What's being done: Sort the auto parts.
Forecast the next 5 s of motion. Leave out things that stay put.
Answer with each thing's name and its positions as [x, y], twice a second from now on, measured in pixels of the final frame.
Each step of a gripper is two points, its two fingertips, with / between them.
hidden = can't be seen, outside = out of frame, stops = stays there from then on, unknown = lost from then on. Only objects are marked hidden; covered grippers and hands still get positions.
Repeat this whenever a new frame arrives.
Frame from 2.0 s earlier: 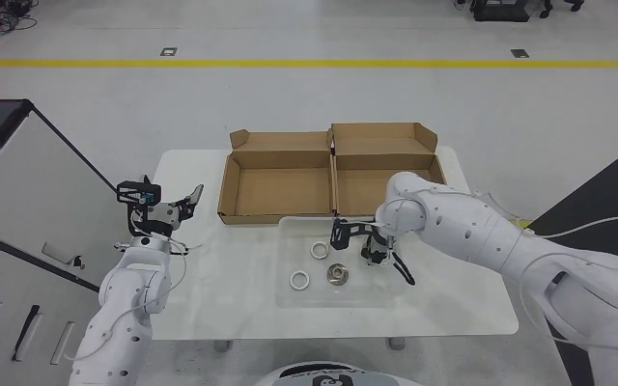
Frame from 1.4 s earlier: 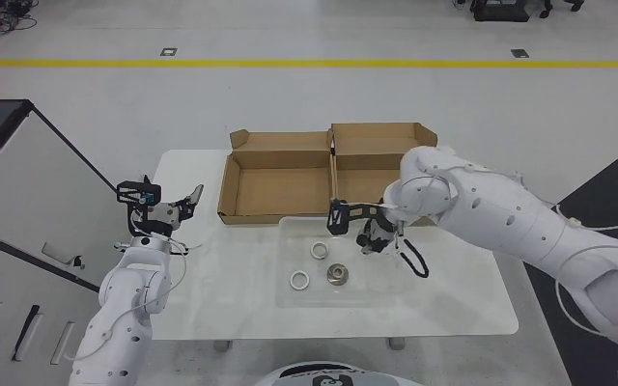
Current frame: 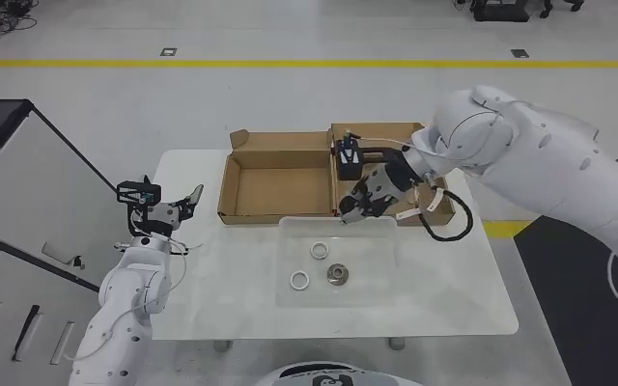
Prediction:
small silver bolt: [343, 222] [353, 219] [366, 216] [394, 207] [420, 200] [427, 204] [463, 224] [445, 214] [427, 205] [410, 193] [378, 179]
robot's right gripper: [343, 215]/[343, 215] [355, 209]/[355, 208] [363, 210]/[363, 209] [388, 196]/[387, 195] [418, 187]/[417, 187] [418, 187]/[417, 187] [452, 208]/[451, 207] [498, 207]/[495, 206] [372, 190]/[372, 190] [416, 180]/[414, 180] [359, 166]/[358, 166]

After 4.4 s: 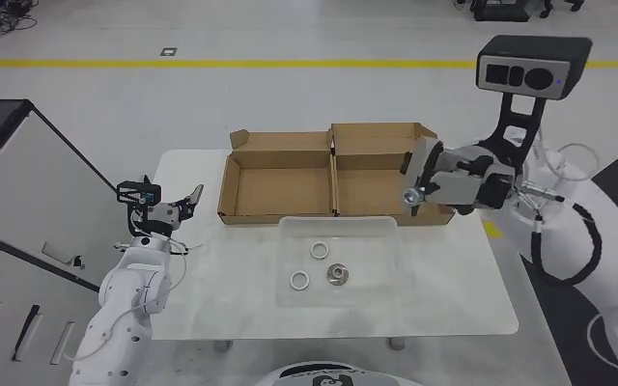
small silver bolt: [413, 197] [395, 178] [338, 182] [391, 179] [424, 174] [430, 173] [429, 150] [428, 121] [421, 103] [390, 124] [369, 141]
robot's right gripper: [404, 185]/[402, 184] [387, 167]/[386, 167] [335, 173]/[334, 173] [382, 170]/[381, 169] [409, 165]/[407, 165] [414, 164]/[412, 163] [408, 159]/[406, 159] [426, 125]/[425, 125] [417, 91]/[416, 91] [360, 94]/[360, 94] [371, 141]/[371, 141]

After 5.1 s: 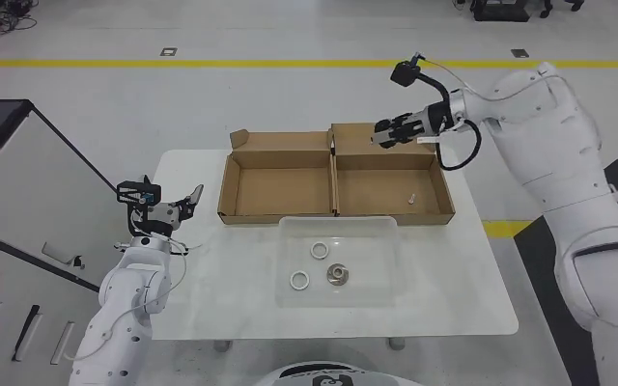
small silver bolt: [372, 141] [379, 151] [385, 169] [386, 182] [384, 193] [383, 197] stops
robot's right gripper: [373, 139]/[373, 139] [378, 153]/[378, 153] [387, 165]/[388, 165] [389, 178]/[389, 178] [386, 189]/[387, 189] [387, 194]/[387, 194] [385, 200]/[387, 198] [374, 199]/[391, 187] [361, 179]/[393, 158] [358, 152]/[384, 134] [354, 146]/[372, 127]

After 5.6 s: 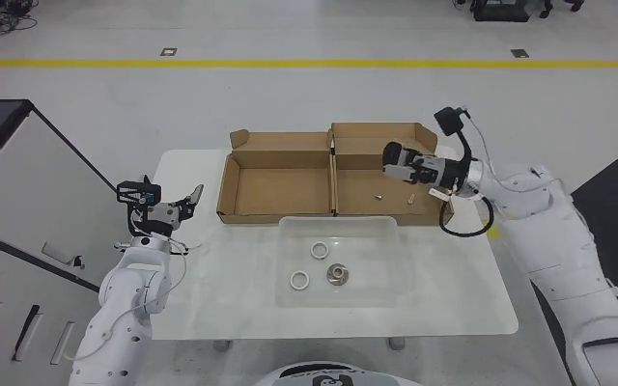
robot's left gripper: [142, 180]/[204, 188] [142, 180]/[204, 188] [142, 180]/[204, 188] [152, 159]/[215, 183] [219, 146]/[257, 202] [266, 154]/[290, 214] [289, 170]/[305, 231] [304, 183]/[318, 244] [320, 209]/[336, 268] [332, 219]/[343, 276] [336, 227]/[340, 285]
robot's right gripper: [382, 173]/[385, 154] [451, 189]/[431, 176] [486, 195]/[451, 184] stops

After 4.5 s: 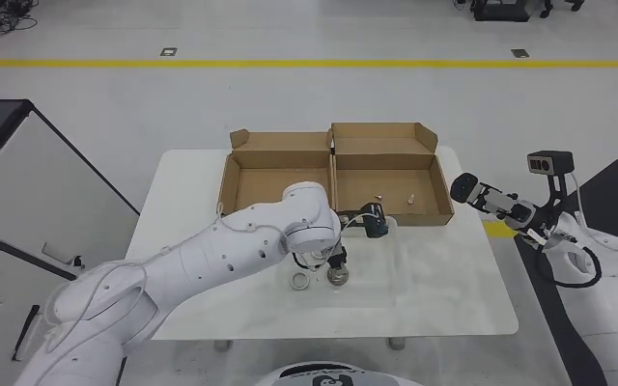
round metal flange: [337, 274] [337, 274] [337, 274] [337, 274] [337, 274] [337, 275] [337, 275] [337, 275] [342, 270] [345, 262] [336, 251]
robot's left gripper: [332, 219]/[343, 276] [336, 227]/[340, 285] [337, 245]/[339, 278] [336, 255]/[337, 285] [337, 259]/[339, 284] [338, 260]/[339, 285] [338, 262]/[340, 284] [339, 264]/[340, 284] [343, 265]/[344, 273] [351, 254]/[351, 263] [341, 241]/[341, 251]

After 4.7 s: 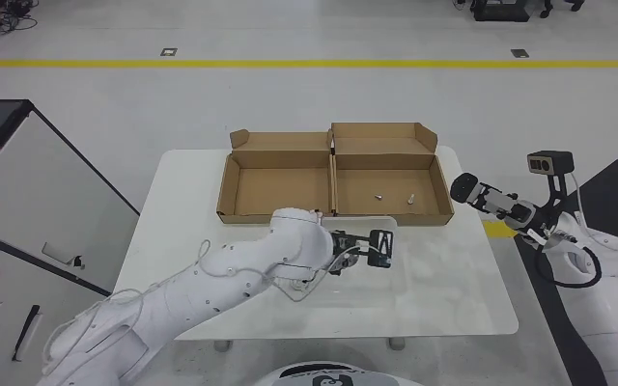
round metal flange: [346, 259] [329, 246] [310, 216] [292, 186] [222, 154] [181, 160] [154, 179] [117, 185] [138, 192] [88, 191] [86, 188]
robot's left gripper: [350, 250]/[349, 259] [335, 237]/[334, 247] [319, 199]/[319, 210] [291, 176]/[290, 189] [221, 141]/[216, 157] [179, 144]/[170, 163] [165, 166]/[150, 188] [80, 150]/[55, 173] [157, 180]/[143, 201] [75, 164]/[53, 187] [82, 164]/[62, 186]

